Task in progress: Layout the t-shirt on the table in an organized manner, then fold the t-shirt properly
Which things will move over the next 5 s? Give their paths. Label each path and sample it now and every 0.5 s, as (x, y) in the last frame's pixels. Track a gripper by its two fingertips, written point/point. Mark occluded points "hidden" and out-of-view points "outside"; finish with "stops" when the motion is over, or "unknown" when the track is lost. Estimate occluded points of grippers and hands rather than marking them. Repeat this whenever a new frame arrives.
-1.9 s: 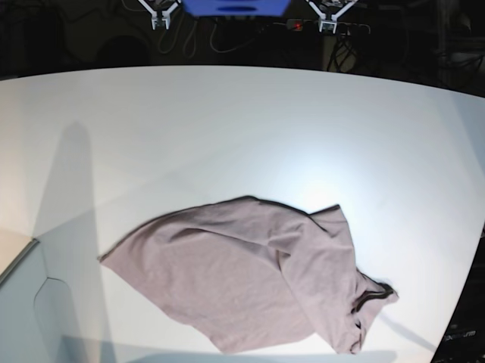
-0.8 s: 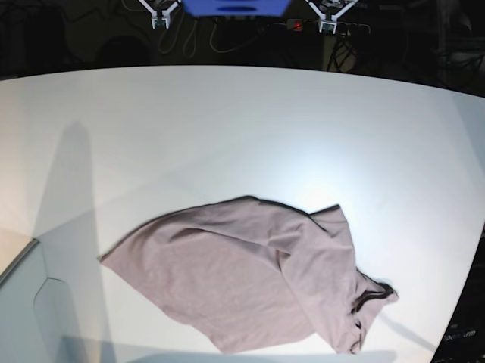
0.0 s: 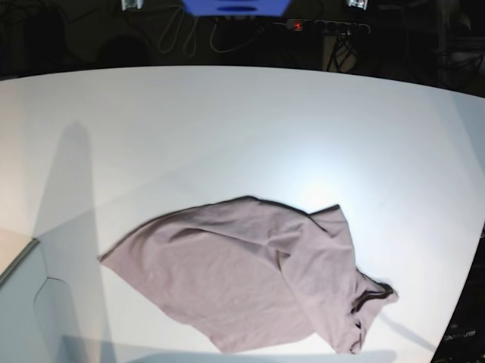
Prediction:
mauve t-shirt: (256, 272) (256, 272) (256, 272) (256, 272) (256, 272) (257, 271) (263, 236) (264, 198) (264, 191) (264, 191) (283, 192)
robot's left gripper: outside (385, 73)/(385, 73) (392, 159)/(370, 162) (392, 165)/(371, 169) (388, 135)/(368, 140) (389, 136)/(370, 142) (387, 155)/(368, 162) (334, 171)/(313, 176) (317, 123)/(297, 127) (310, 105)/(291, 109) (336, 135)/(335, 136)
robot's right gripper: outside (110, 61)/(109, 61) (149, 107)/(142, 108) (179, 216)/(162, 220) (168, 234)/(146, 239) (168, 224)/(158, 227) (195, 164)/(194, 165) (242, 88)/(236, 92) (188, 111)/(165, 121) stops

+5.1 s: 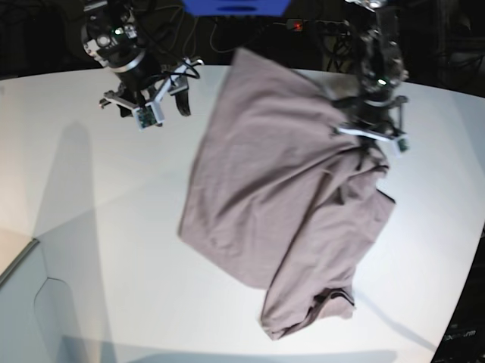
mauve t-shirt: (288, 193) (320, 210) (333, 216) (333, 216) (333, 216) (329, 200) (329, 178) (330, 168) (332, 167) (333, 168) (328, 173)
robot's left gripper: (370, 141)/(368, 141) (424, 242)/(423, 243) (433, 219)/(418, 229) (419, 127)/(405, 137) (425, 122)/(412, 132) (418, 139)/(405, 150) (429, 177)/(416, 189) (374, 122)/(357, 133) (350, 122)/(342, 128) (389, 131)/(389, 131) (399, 143)/(398, 143)
robot's right gripper: (187, 113)/(163, 122) (198, 105)/(175, 114) (198, 123)/(174, 133) (236, 191)/(209, 205) (253, 192)/(229, 203) (243, 155)/(242, 155) (282, 83)/(276, 89) (251, 94)/(232, 114) (229, 129)/(208, 147) (228, 184)/(207, 200) (218, 189)/(217, 191)

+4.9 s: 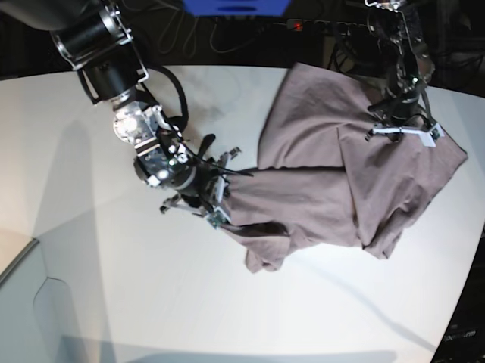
mauve t-shirt: (335, 169) (302, 189) (256, 217) (256, 219) (256, 220) (256, 219) (262, 212) (269, 206) (277, 201) (277, 189) (277, 183)
robot's left gripper: (394, 134)/(393, 134) (402, 190)/(402, 190) (390, 283)/(390, 283) (387, 260)/(365, 269) (390, 174)/(368, 189) (365, 187)/(364, 188) (387, 179)/(386, 180) (415, 173)/(413, 174) (432, 173)/(430, 174) (439, 118)/(426, 133) (392, 85)/(377, 98)
robot's right gripper: (226, 194)/(219, 199) (144, 210)/(142, 211) (78, 211)/(76, 211) (82, 254)/(76, 254) (83, 247)/(57, 246) (100, 195)/(75, 194) (100, 182)/(85, 181) (82, 176)/(79, 177) (78, 205)/(76, 206) (80, 209)/(77, 210) (85, 200)/(82, 200)

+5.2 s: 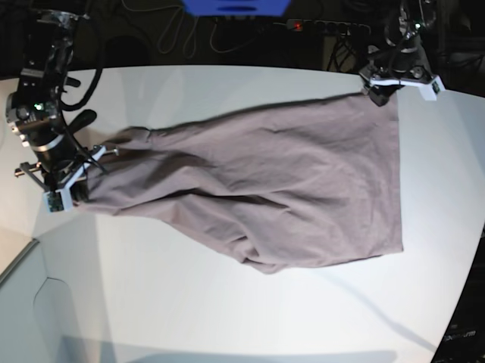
mauve t-shirt: (277, 182) (277, 181) (277, 181) (277, 180) (275, 180) (273, 178) (269, 176) (259, 170) (249, 173) (239, 233) (205, 307)
robot's left gripper: (394, 88)/(379, 101) (395, 99)/(381, 112) (410, 98)/(396, 112) (391, 111)/(386, 116) (397, 115)/(396, 116) (397, 119)/(396, 120) (397, 119)/(396, 120) (397, 125)/(396, 126) (404, 142)/(403, 143) (398, 283)/(397, 284) outside
robot's right gripper: (86, 198)/(83, 198) (87, 190)/(84, 191) (87, 191)/(84, 191) (101, 189)/(98, 189) (108, 214)/(82, 221) (77, 174)/(54, 175) (103, 165)/(86, 167) (73, 111)/(71, 111) (85, 118)/(83, 118) (65, 258)/(63, 258) outside

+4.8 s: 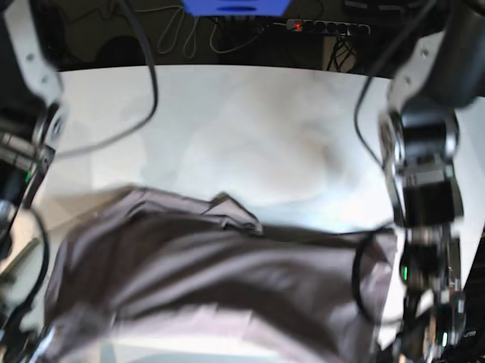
mauve t-shirt: (216, 281) (188, 344) (185, 351) (209, 267) (233, 214) (243, 197) (253, 194) (254, 261) (255, 318) (259, 301) (259, 257)
robot's left gripper: outside outside outside (382, 232)/(381, 233) (415, 159)/(415, 160) (435, 135)/(435, 136) (459, 156)/(458, 157) outside outside outside (474, 331)/(474, 332)
robot's right gripper: (50, 358)/(48, 358) outside outside (66, 214)/(65, 214) (90, 124)/(88, 124) (101, 90)/(99, 91) (73, 110)/(71, 110) (11, 261)/(9, 261) outside outside outside

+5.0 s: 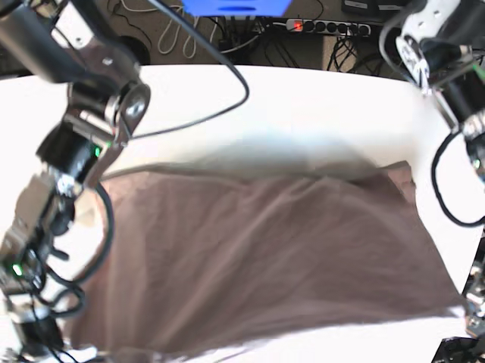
mauve t-shirt: (259, 257) (261, 271) (249, 253) (252, 252) (253, 251) (253, 251) (253, 251) (253, 251) (253, 251) (261, 246) (264, 244)
robot's left gripper: (474, 331)/(474, 332) (450, 335)/(449, 336) (435, 323)/(431, 345) (424, 241)/(418, 262) (441, 183)/(432, 202) (430, 187)/(419, 199) (425, 181)/(415, 192) (411, 191)/(404, 197) (410, 186)/(409, 186) (423, 167)/(422, 168) (422, 167)/(421, 167)
robot's right gripper: outside outside outside (121, 322)/(93, 322) (123, 255)/(86, 258) (125, 208)/(87, 211) (126, 186)/(88, 191) (109, 181)/(72, 183) (92, 196)/(57, 199) (85, 172)/(57, 173) (112, 190)/(85, 194)

